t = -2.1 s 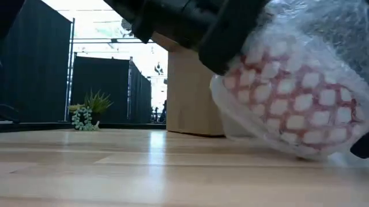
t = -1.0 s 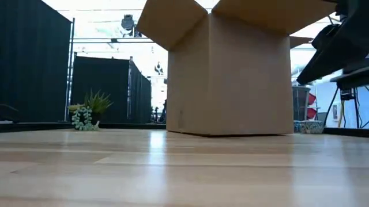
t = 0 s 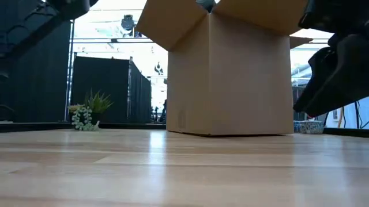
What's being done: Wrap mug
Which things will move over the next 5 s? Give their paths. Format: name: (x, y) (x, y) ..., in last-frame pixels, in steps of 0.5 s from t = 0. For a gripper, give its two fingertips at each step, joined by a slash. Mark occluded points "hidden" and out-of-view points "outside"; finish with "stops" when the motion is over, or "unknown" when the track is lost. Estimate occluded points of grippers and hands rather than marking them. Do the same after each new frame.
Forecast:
left gripper: outside outside outside outside outside (110, 53)/(81, 55) (113, 54)/(86, 63) (116, 56)/(91, 71) (120, 57)/(95, 73) (124, 58)/(99, 74) (122, 56)/(101, 73)
right gripper: (311, 116)/(293, 109) (314, 111)/(295, 106) (317, 107)/(297, 103) (319, 103)/(298, 101) (326, 98)/(306, 98) (309, 95)/(302, 90) (304, 72)/(303, 86) (298, 49)/(305, 82) (295, 48)/(306, 80) (292, 52)/(306, 78) (288, 59)/(306, 79)

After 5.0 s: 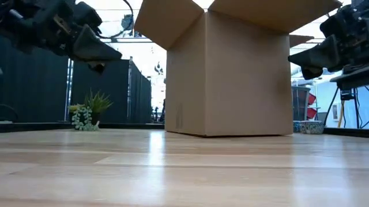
left gripper: (122, 56)/(101, 73) (101, 56)/(82, 78) (96, 51)/(73, 73) stops

